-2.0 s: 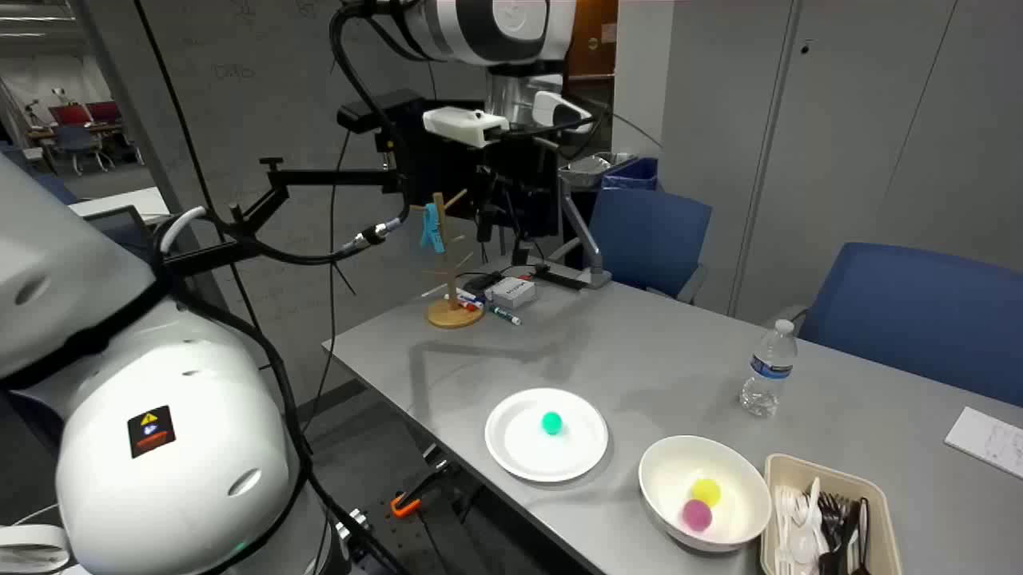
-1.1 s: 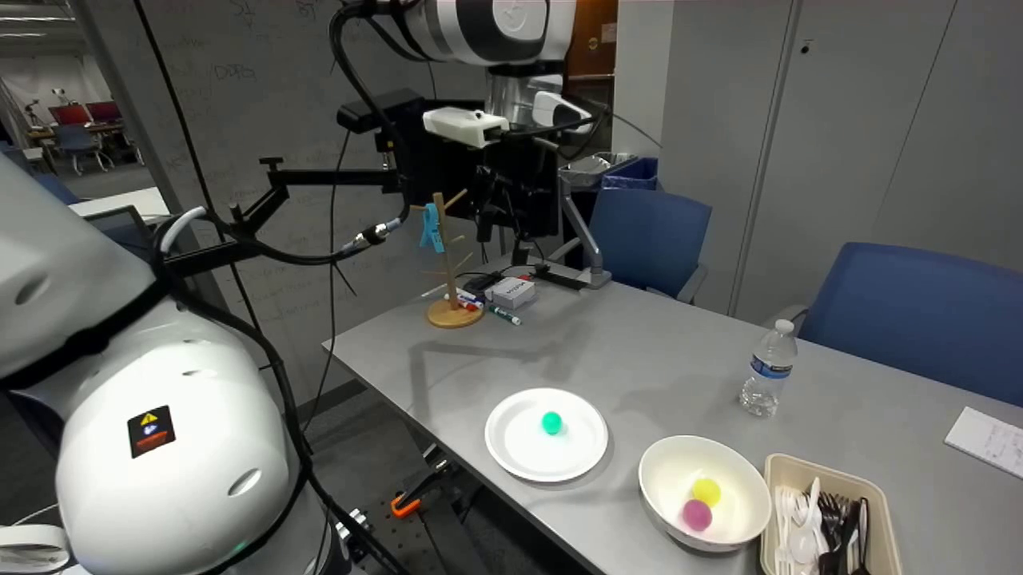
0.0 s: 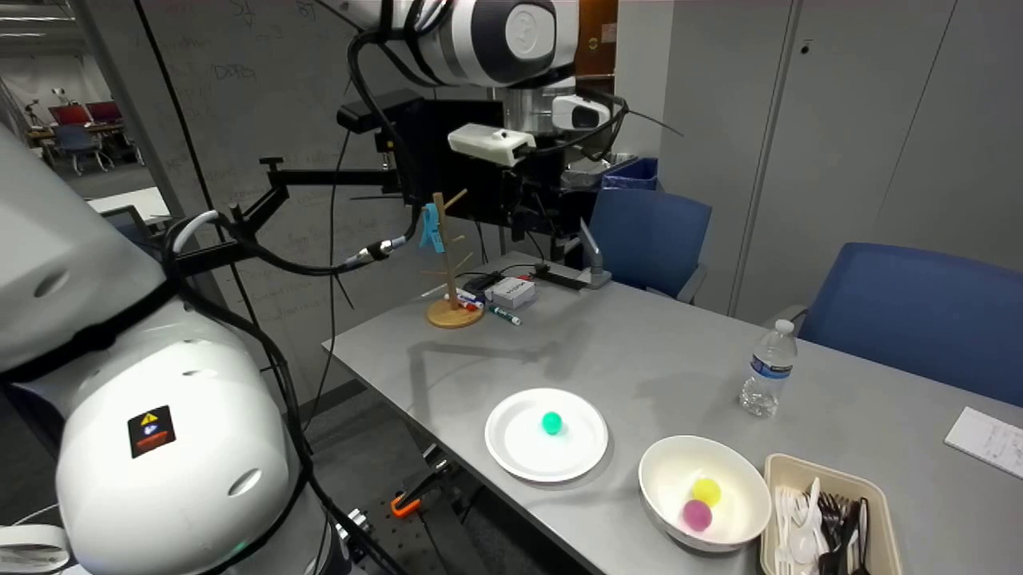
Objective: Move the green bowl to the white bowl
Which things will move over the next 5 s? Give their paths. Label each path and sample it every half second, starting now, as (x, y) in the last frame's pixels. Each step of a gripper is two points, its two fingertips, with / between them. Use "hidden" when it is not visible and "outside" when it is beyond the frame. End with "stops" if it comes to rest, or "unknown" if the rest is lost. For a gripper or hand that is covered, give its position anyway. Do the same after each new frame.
gripper: (558, 259)/(522, 241) (582, 290)/(547, 272) (580, 342)/(548, 320) (576, 352)/(545, 330) (575, 373)/(545, 349) (579, 411)/(550, 384) (570, 424)/(542, 398) (571, 435)/(543, 409) (566, 435)/(538, 409) (557, 433)/(540, 418) (550, 429)/(537, 417)

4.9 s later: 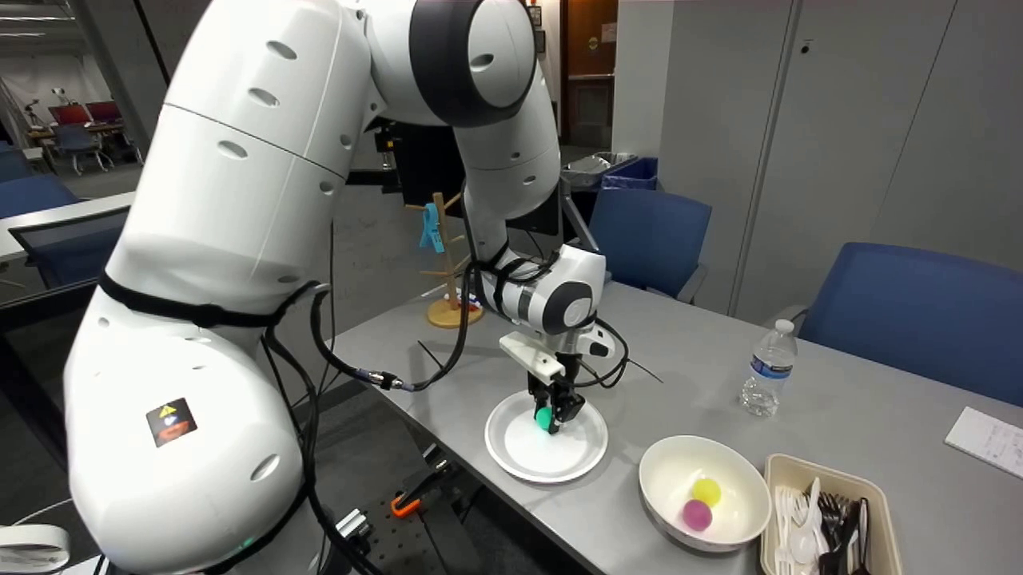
green ball: (547, 418) (542, 407) (559, 400) (573, 395) (606, 399) (675, 413) (717, 437) (725, 461) (721, 483) (717, 505) (716, 512)
gripper: (552, 430)/(539, 419) (547, 419)/(533, 408) (576, 412)/(562, 398) (582, 412)/(568, 398) (604, 412)/(590, 397) (700, 432)/(686, 412) (722, 458)/(711, 437) (737, 480)/(727, 459) (737, 488)/(722, 454) (727, 469)/(706, 427) (692, 430)/(668, 395)

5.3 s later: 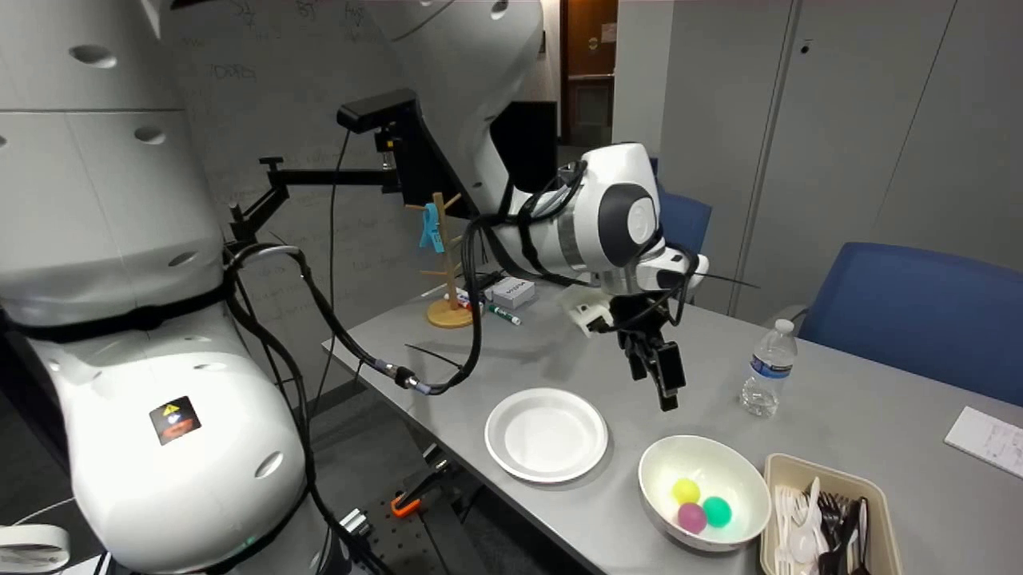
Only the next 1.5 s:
gripper: (669, 407)/(641, 379) (642, 387)/(615, 362) stops

